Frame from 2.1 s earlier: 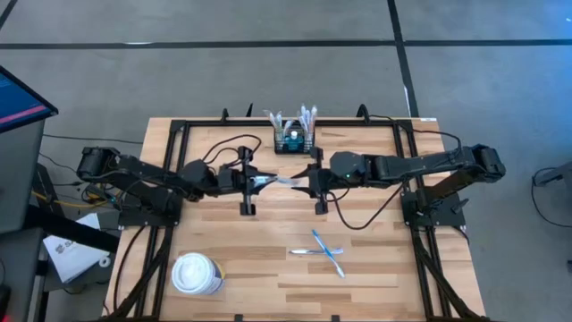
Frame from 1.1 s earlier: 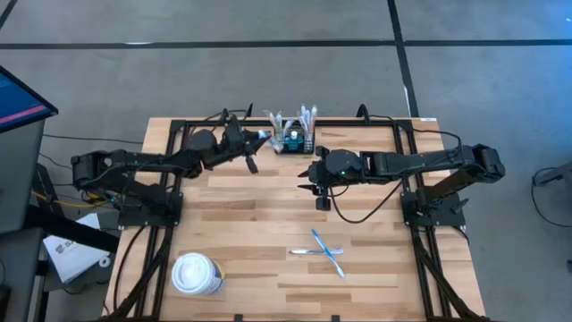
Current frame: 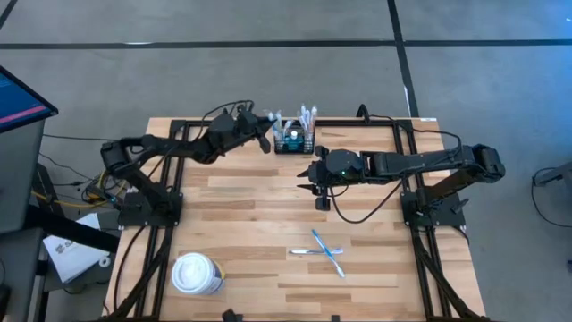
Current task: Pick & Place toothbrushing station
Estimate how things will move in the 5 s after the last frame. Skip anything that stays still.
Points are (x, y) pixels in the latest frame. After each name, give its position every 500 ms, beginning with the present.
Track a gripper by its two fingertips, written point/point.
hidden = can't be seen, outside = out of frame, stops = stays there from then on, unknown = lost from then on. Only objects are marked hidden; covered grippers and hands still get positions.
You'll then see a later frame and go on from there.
robot's left gripper: (276, 118)/(277, 118) (279, 123)/(279, 123) (280, 128)/(280, 128) (279, 127)/(281, 130) (278, 125)/(283, 131) (275, 121)/(280, 128) (272, 125)/(277, 131) (273, 134)/(277, 141) (280, 163)/(282, 171) (287, 203)/(286, 211) (286, 222)/(286, 231)
robot's right gripper: (298, 186)/(298, 178) (297, 187)/(297, 179) (294, 187)/(294, 179) (293, 187)/(294, 179) (294, 187)/(294, 179) (294, 187)/(294, 179) (293, 187)/(293, 179) (295, 188)/(296, 180) (309, 200)/(310, 193) (311, 206)/(311, 198) (311, 206)/(311, 198)

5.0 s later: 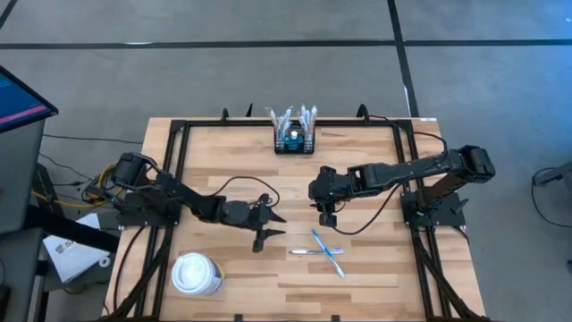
white and purple wrapped toothbrush: (316, 251) (316, 251) (316, 251) (317, 251) (317, 251) (318, 248) (314, 243) (307, 231) (290, 211) (273, 192) (268, 188)
blue wrapped toothbrush: (328, 253) (328, 253) (328, 253) (328, 254) (328, 253) (327, 247) (321, 238) (315, 215) (316, 213) stops
robot's left gripper: (286, 222)/(286, 231) (295, 237)/(293, 246) (296, 244)/(295, 253) (296, 243)/(295, 252) (296, 243)/(295, 251) (295, 246)/(295, 246) (290, 239)/(289, 239) (283, 229)/(283, 229) (264, 210)/(264, 211) (247, 197)/(247, 197) (243, 192)/(243, 193)
robot's right gripper: (311, 206)/(311, 198) (311, 206)/(311, 198) (311, 206)/(311, 198) (311, 206)/(311, 198) (311, 206)/(311, 198) (311, 206)/(311, 198) (311, 206)/(311, 198) (311, 206)/(311, 198) (300, 203)/(300, 196) (281, 195)/(281, 187) (274, 190)/(274, 180)

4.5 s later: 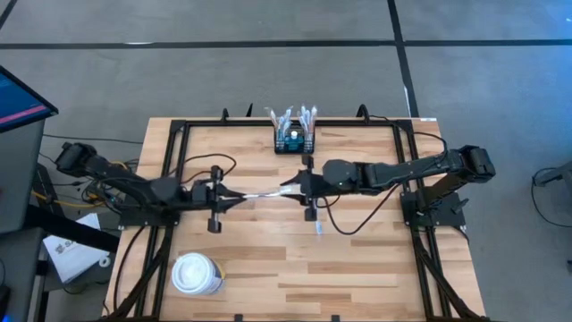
white and purple wrapped toothbrush: (273, 192) (268, 188) (266, 185) (268, 183) (270, 183) (272, 183) (279, 171) (291, 153) (300, 138) (310, 128) (313, 124)
robot's left gripper: (247, 197)/(247, 197) (243, 192)/(243, 193) (242, 191)/(242, 191) (248, 186)/(248, 187) (251, 186)/(251, 187) (250, 179)/(251, 184) stops
robot's right gripper: (281, 195)/(281, 187) (274, 190)/(274, 180) (275, 193)/(274, 183) (275, 192)/(275, 182) (275, 188)/(275, 186) (275, 188)/(275, 188) (278, 175)/(278, 175) (289, 154)/(289, 154) (299, 137)/(299, 137) (310, 125)/(310, 125) (311, 121)/(311, 121)

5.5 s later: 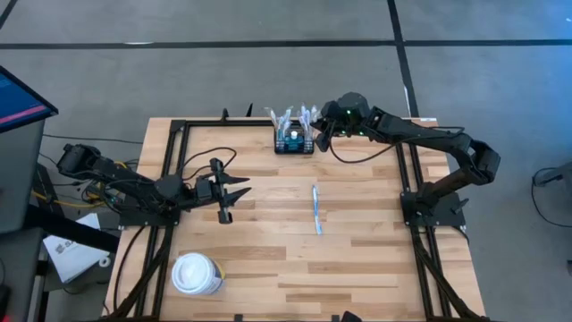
robot's right gripper: (311, 123)/(311, 123) (312, 127)/(312, 126) (312, 128)/(312, 128) (306, 133)/(307, 132) (306, 134)/(308, 132) (306, 136)/(308, 134) (306, 138)/(310, 132) (310, 139)/(314, 132) (316, 154)/(319, 148) (321, 179)/(323, 173) (324, 213)/(320, 207)

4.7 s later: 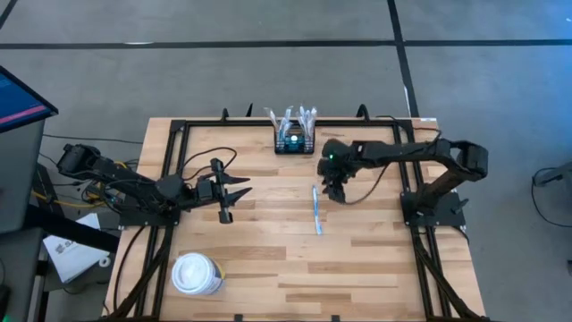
blue wrapped toothbrush: (316, 210) (316, 210) (316, 210) (316, 210) (314, 211) (304, 213) (303, 213) (303, 213) (304, 214) (303, 213) (302, 206)
robot's right gripper: (322, 192)/(322, 185) (322, 215)/(318, 210) (321, 216)/(318, 212) (321, 220)/(317, 216) (319, 222)/(316, 219) (306, 223)/(303, 220) (300, 225)/(296, 222) (297, 227)/(294, 224) (296, 225)/(296, 225) (295, 226)/(295, 226) (291, 213)/(291, 213)

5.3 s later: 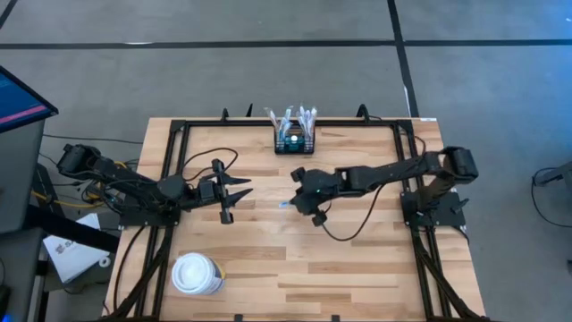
blue wrapped toothbrush: (301, 198) (310, 180) (308, 158) (306, 147) (310, 137) (311, 130) (312, 124) (313, 122) (312, 123) (310, 125) (308, 127)
robot's right gripper: (289, 203)/(289, 203) (295, 181)/(295, 181) (295, 157)/(295, 157) (297, 145)/(297, 145) (310, 130)/(310, 130) (311, 120)/(311, 120) (315, 115)/(315, 115) (316, 112)/(316, 112) (315, 113)/(315, 113) (313, 115)/(313, 115) (309, 118)/(309, 118)

